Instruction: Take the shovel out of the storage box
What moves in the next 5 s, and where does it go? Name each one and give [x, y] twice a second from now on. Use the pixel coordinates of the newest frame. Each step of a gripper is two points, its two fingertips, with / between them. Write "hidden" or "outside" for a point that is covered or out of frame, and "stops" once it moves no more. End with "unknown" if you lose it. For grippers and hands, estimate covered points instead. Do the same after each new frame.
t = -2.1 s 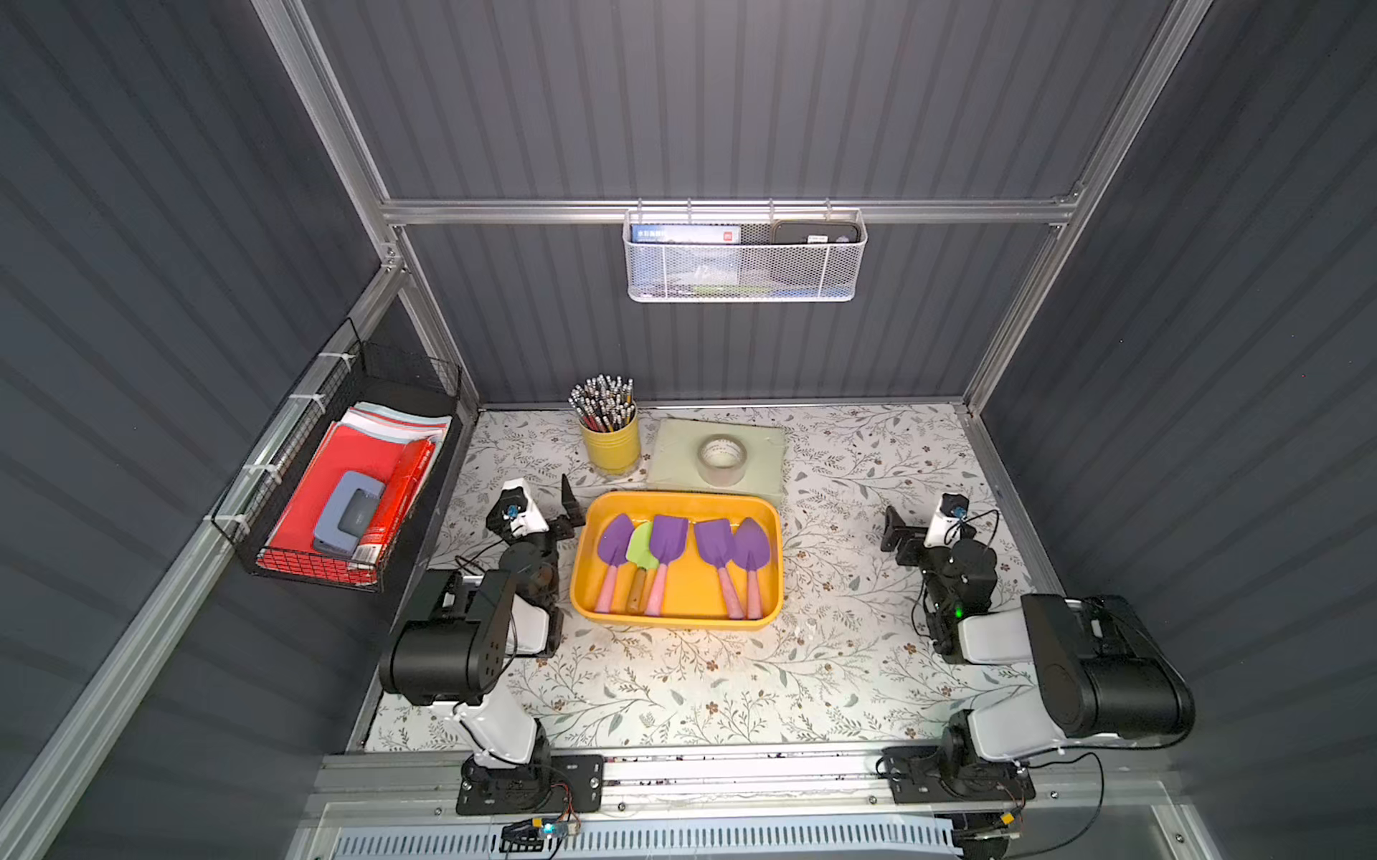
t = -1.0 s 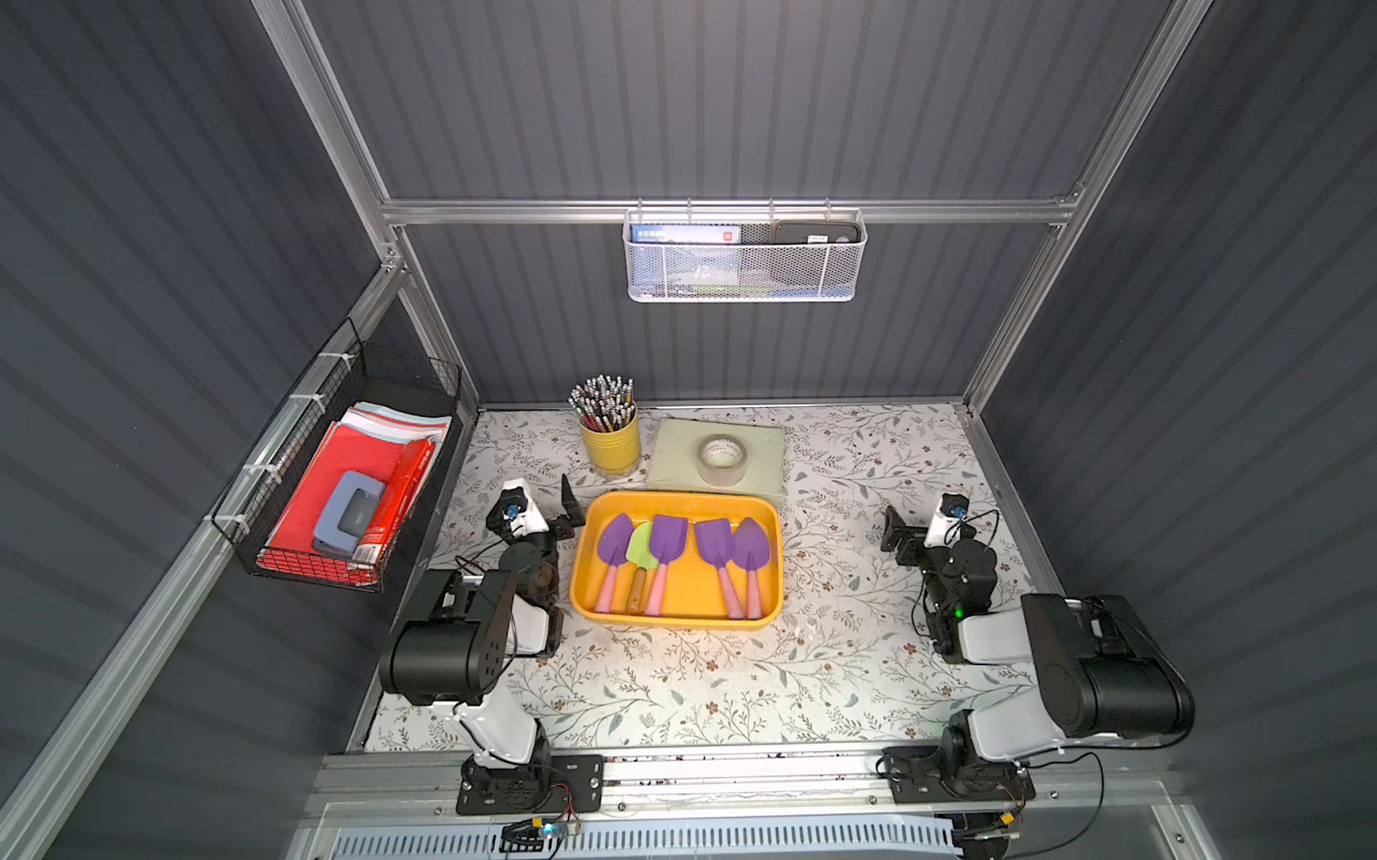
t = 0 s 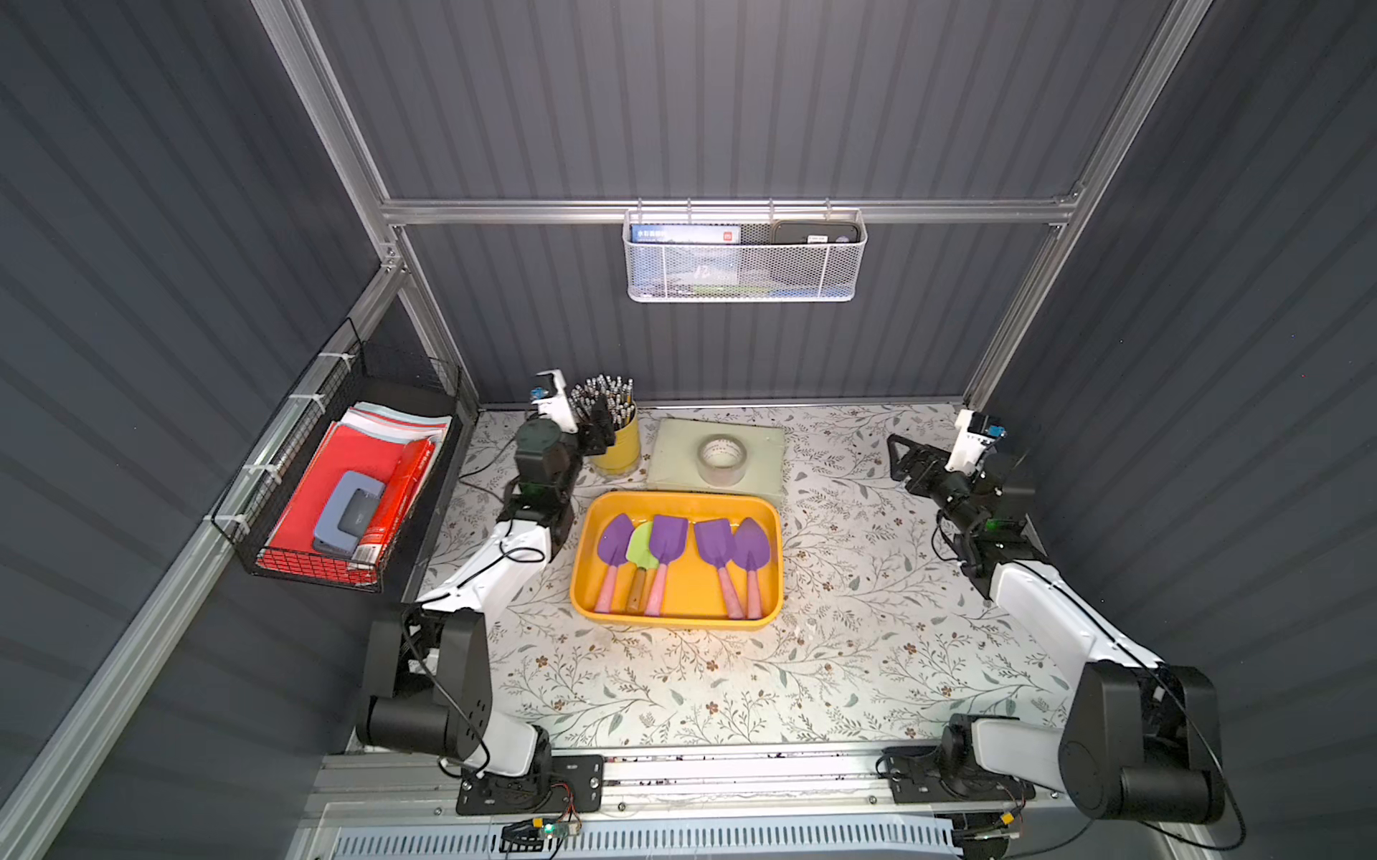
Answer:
square purple shovel with pink handle: [721, 563] [721, 563] [721, 563] [721, 563] [721, 563] [721, 563] [721, 563] [721, 564] [724, 564] [724, 553] [726, 516]
robot's left gripper: [564, 403]/[607, 398] [622, 445]/[661, 443] [681, 472]/[717, 474] [699, 513]/[727, 514] [706, 530]/[733, 530] [696, 537]/[725, 535] [694, 545]/[723, 542] [701, 543]/[724, 541] [715, 534]/[717, 534] [708, 526]/[710, 526] [698, 481]/[700, 481]
robot's right gripper: [888, 438]/[920, 447] [756, 470]/[791, 466] [766, 473]/[806, 470] [806, 473]/[848, 476] [809, 482]/[851, 485] [802, 491]/[843, 494] [798, 499]/[838, 501] [796, 503]/[836, 505] [793, 510]/[832, 511] [791, 511]/[830, 512] [774, 494]/[807, 491]

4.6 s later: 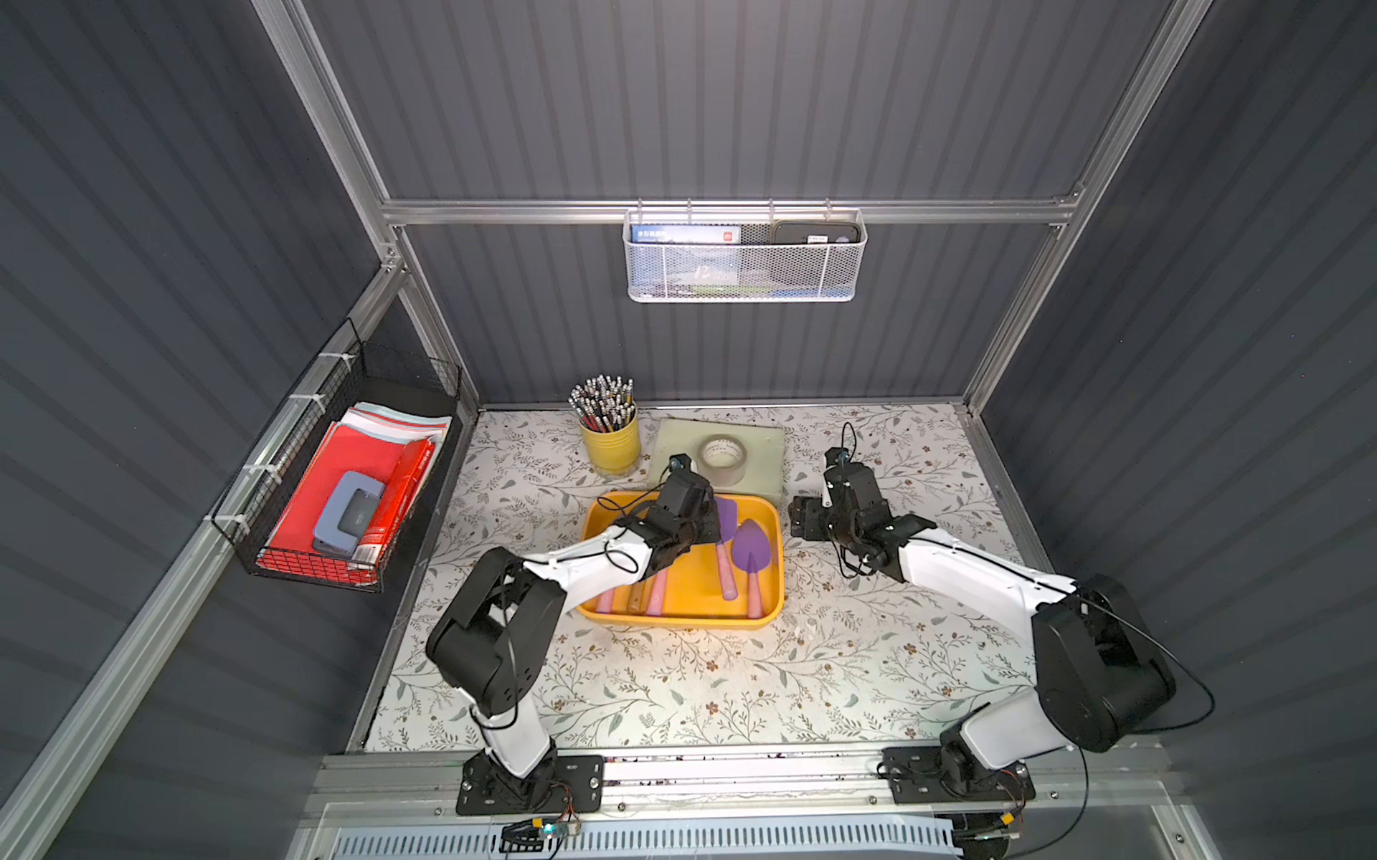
square purple shovel with pink handle: [723, 546] [727, 508] [731, 471] [734, 473] [737, 474] [753, 476] [848, 482] [893, 496] [902, 512] stops
robot's left gripper: [707, 515]/[709, 515] [699, 477]/[701, 477] [709, 450]/[711, 450] [715, 451]/[716, 451] [715, 451]/[717, 450] [670, 447]/[721, 435] [631, 444]/[684, 426] [638, 456]/[691, 439] [645, 461]/[696, 446] [691, 475]/[734, 472] [725, 490]/[757, 494]
robot's right gripper: [789, 508]/[828, 510] [767, 495]/[797, 491] [740, 523]/[763, 517] [732, 522]/[751, 517] [742, 520]/[750, 519] [747, 522]/[756, 520] [874, 486]/[884, 491] [882, 549]/[893, 555] [886, 542]/[905, 553] [922, 528]/[952, 547] [927, 516]/[958, 535]

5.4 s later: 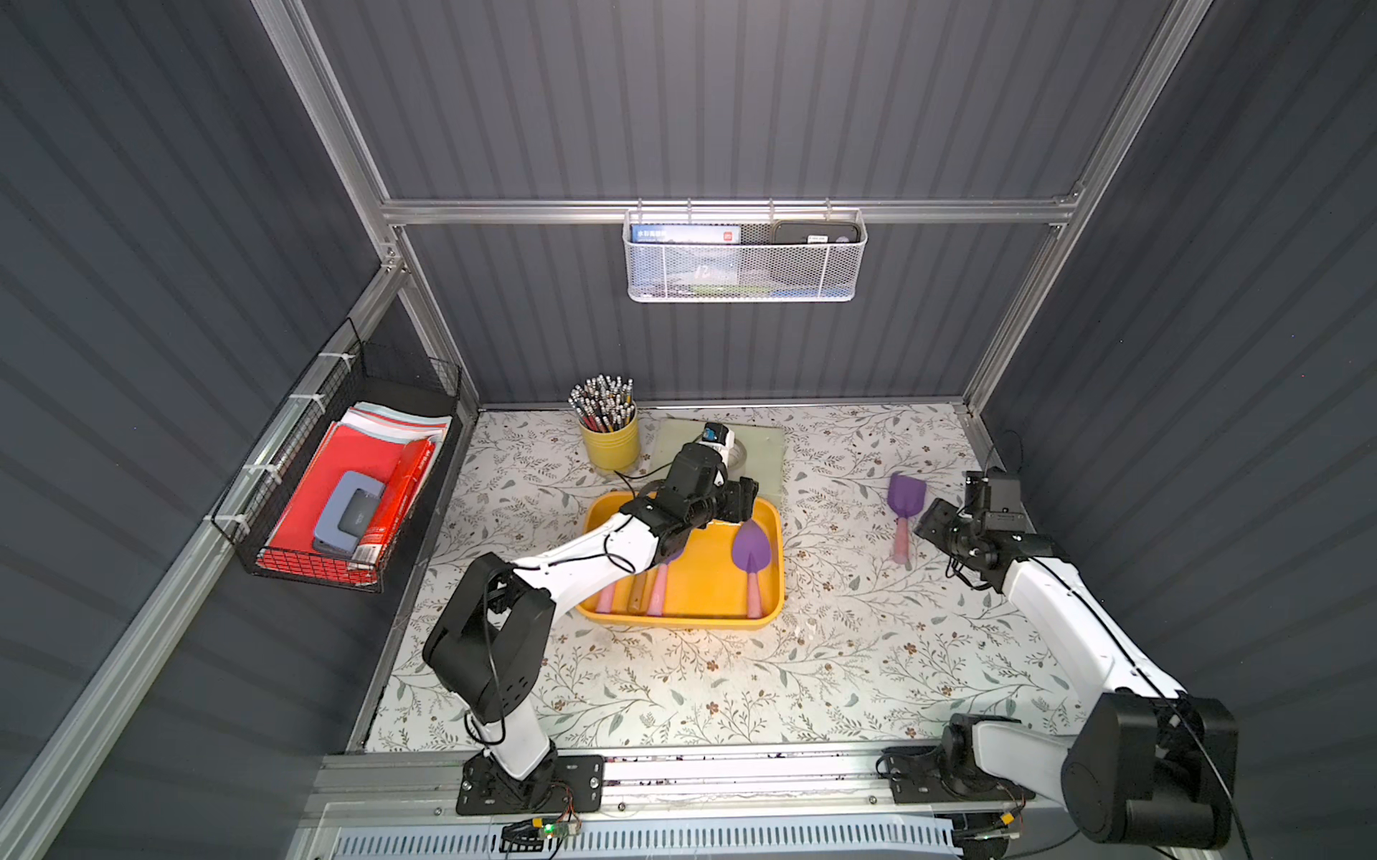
pointed purple shovel with pink handle: [751, 563] [751, 563] [751, 563] [753, 565] [755, 568] [753, 568] [753, 568] [754, 570] [760, 570] [763, 558] [772, 503]
green shovel with wooden handle: [639, 563] [639, 563] [639, 563] [642, 563] [646, 563] [646, 563] [646, 563] [646, 563] [649, 557] [658, 542] [658, 542]
pointed purple shovel with pink handle: [613, 559] [613, 559] [613, 559] [615, 559] [617, 559] [617, 559] [617, 559] [617, 559] [623, 550] [637, 531] [637, 531]
robot's left gripper: [722, 481]/[756, 487] [720, 531]/[747, 538] [732, 540]/[752, 547] [743, 544]/[744, 544] [731, 537]/[763, 549] [727, 555]/[755, 566] [733, 568]/[756, 577] [743, 582]/[765, 591] [755, 583]/[764, 587] [752, 577]/[760, 580] [759, 518]/[767, 520]
robot's right gripper: [923, 518]/[953, 537] [921, 523]/[950, 542] [917, 526]/[947, 544] [913, 531]/[943, 549] [909, 532]/[938, 550] [905, 534]/[934, 551] [901, 539]/[929, 556] [895, 541]/[923, 558] stops

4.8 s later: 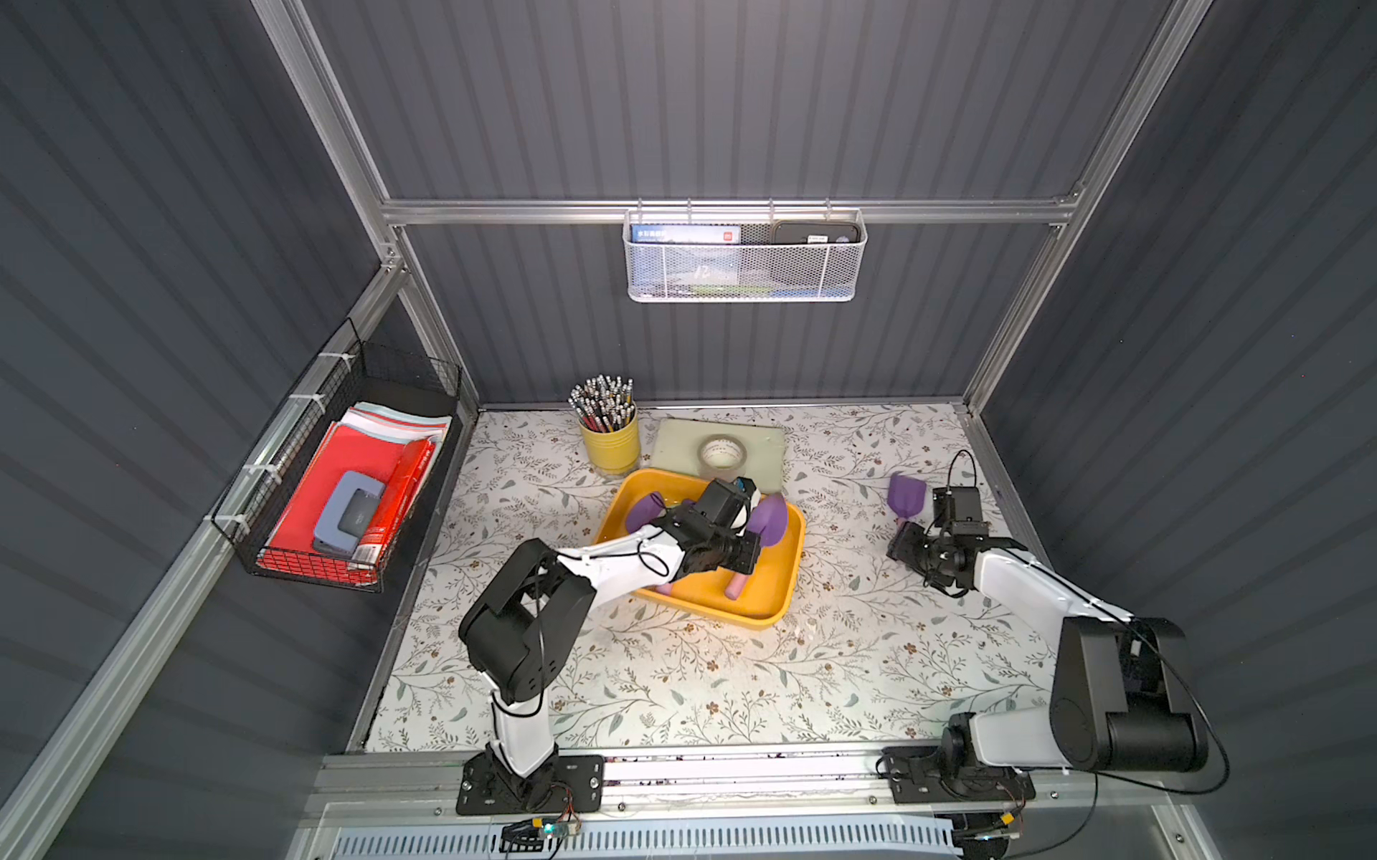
pointed purple shovel with pink handle: [760, 540] [792, 448] [830, 446] [857, 470] [863, 501] stops
robot's left gripper: [750, 549]/[758, 551] [780, 462]/[789, 464] [820, 471]/[827, 473] [859, 487]/[866, 488] [853, 507]/[866, 510] [839, 488]/[868, 497] [716, 354]/[756, 358] [678, 444]/[712, 446] [661, 447]/[698, 449] stops
robot's right gripper: [890, 545]/[917, 561] [896, 523]/[924, 540] [940, 502]/[970, 522] [937, 515]/[967, 536] [932, 521]/[962, 541] [917, 518]/[945, 537] [852, 497]/[876, 506] [756, 513]/[774, 518] [724, 528]/[740, 533] [700, 528]/[715, 531] [697, 527]/[705, 529]

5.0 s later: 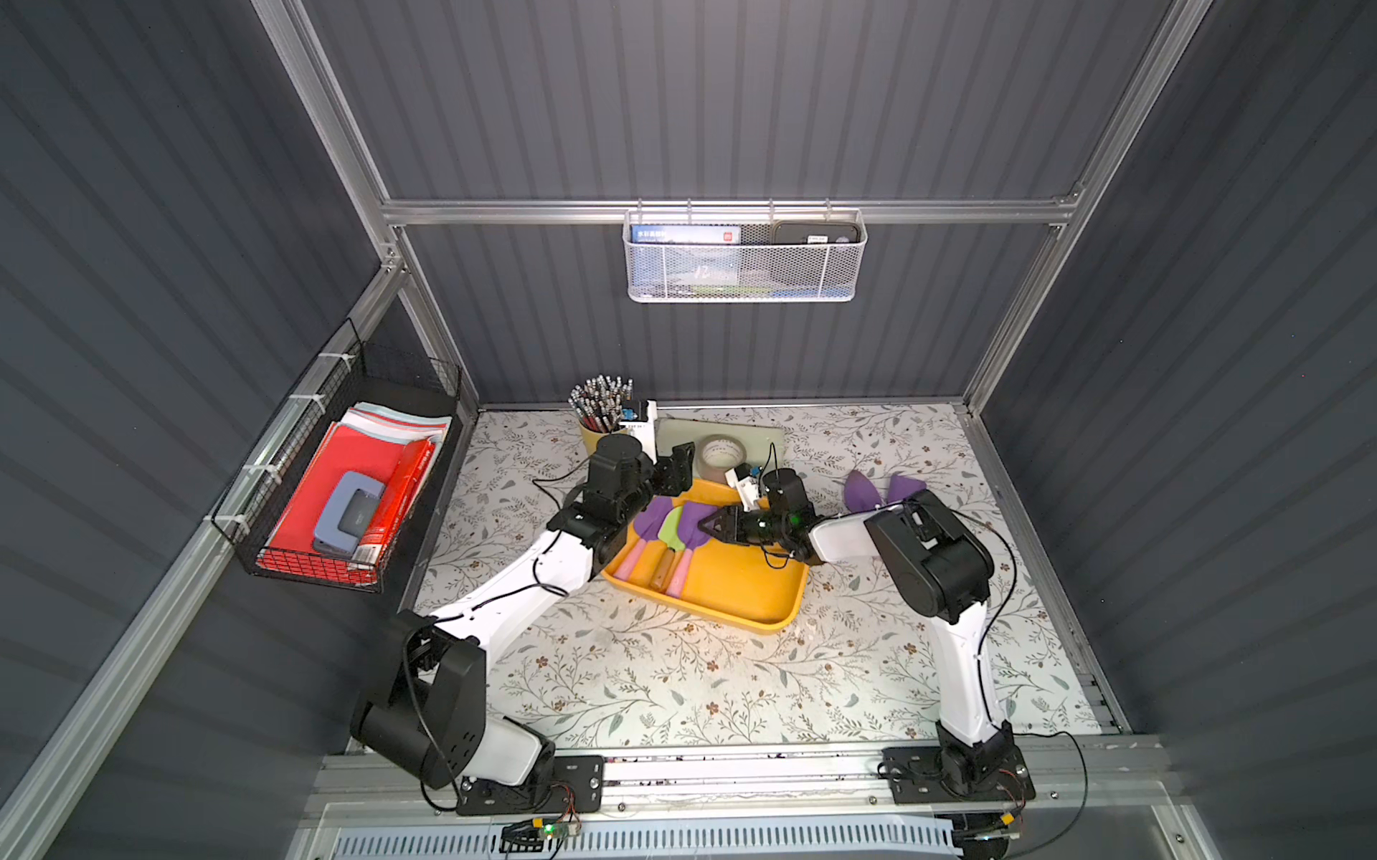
square purple shovel with pink handle: [691, 546] [697, 544] [744, 505] [912, 494] [946, 523] [949, 530] [952, 534] stops
robot's left gripper: [655, 444]/[693, 446] [660, 450]/[696, 452] [643, 438]/[681, 439] [653, 446]/[689, 448] [660, 450]/[696, 452] [666, 454]/[700, 458] [666, 455]/[700, 459] [663, 457]/[697, 460] [611, 431]/[649, 429] [614, 441]/[651, 438] [615, 447]/[651, 444]
robot's right gripper: [697, 527]/[705, 529] [704, 527]/[705, 527] [758, 483]/[759, 483] [937, 489]/[938, 490] [983, 532]/[984, 533] [982, 514]/[983, 515] [957, 515]/[976, 530] [892, 463]/[916, 475] [711, 513]/[729, 516] [655, 537]/[673, 539] [648, 560]/[669, 562]

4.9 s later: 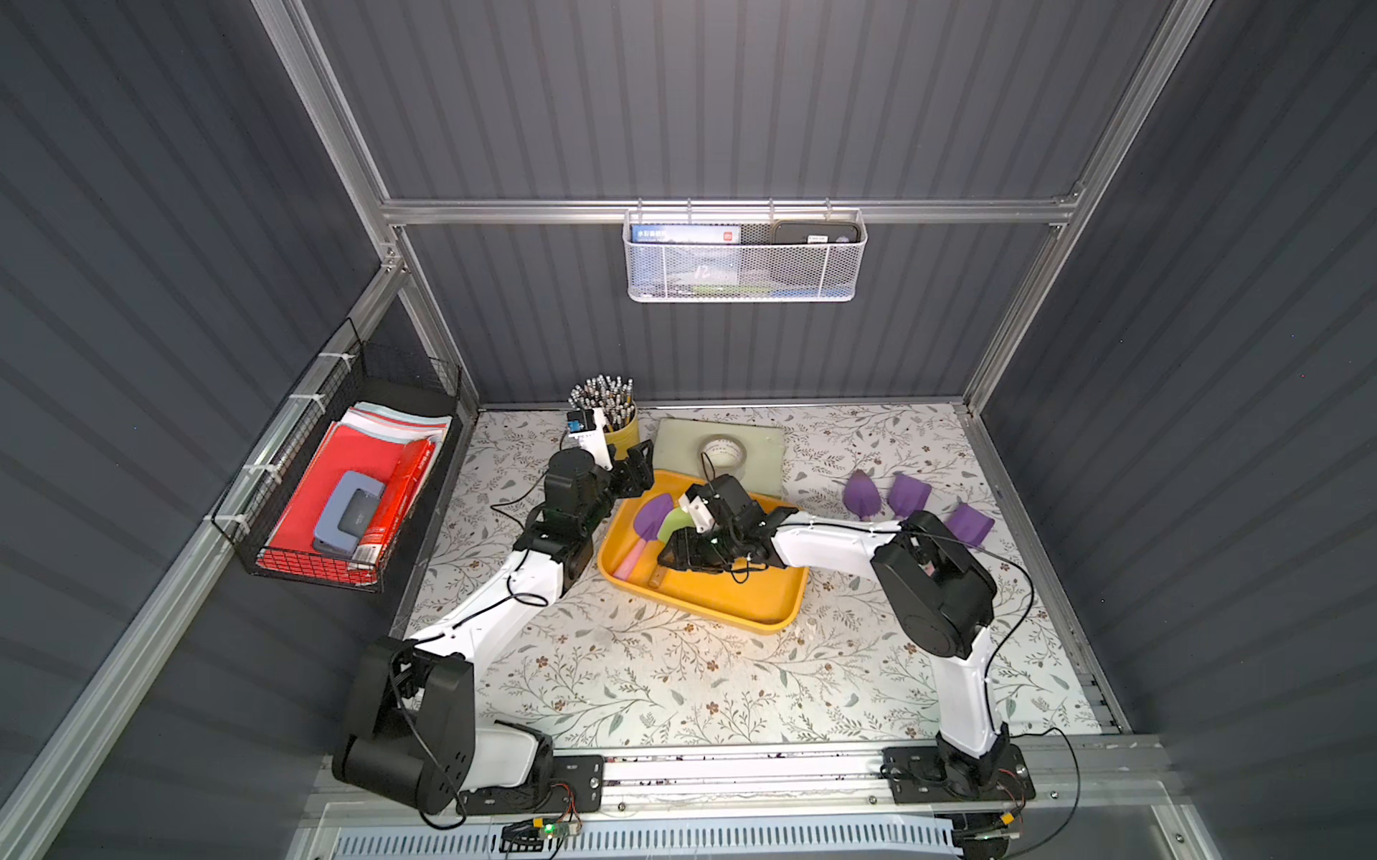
robot's left gripper: [615, 447]/[651, 443] [615, 450]/[651, 446] [616, 454]/[652, 450] [620, 461]/[655, 458] [616, 457]/[652, 453] [608, 444]/[644, 438] [595, 446]/[632, 436] [535, 430]/[573, 409] [536, 434]/[575, 413] [539, 440]/[578, 419] [544, 442]/[582, 422]
robot's right gripper: [657, 562]/[677, 564] [650, 561]/[672, 566] [642, 556]/[661, 561] [669, 560]/[670, 561] [680, 552]/[696, 554] [670, 511]/[689, 513] [659, 528]/[678, 532] [646, 547]/[664, 550] [649, 550]/[668, 553] [654, 553]/[667, 555] [668, 551]/[679, 552]

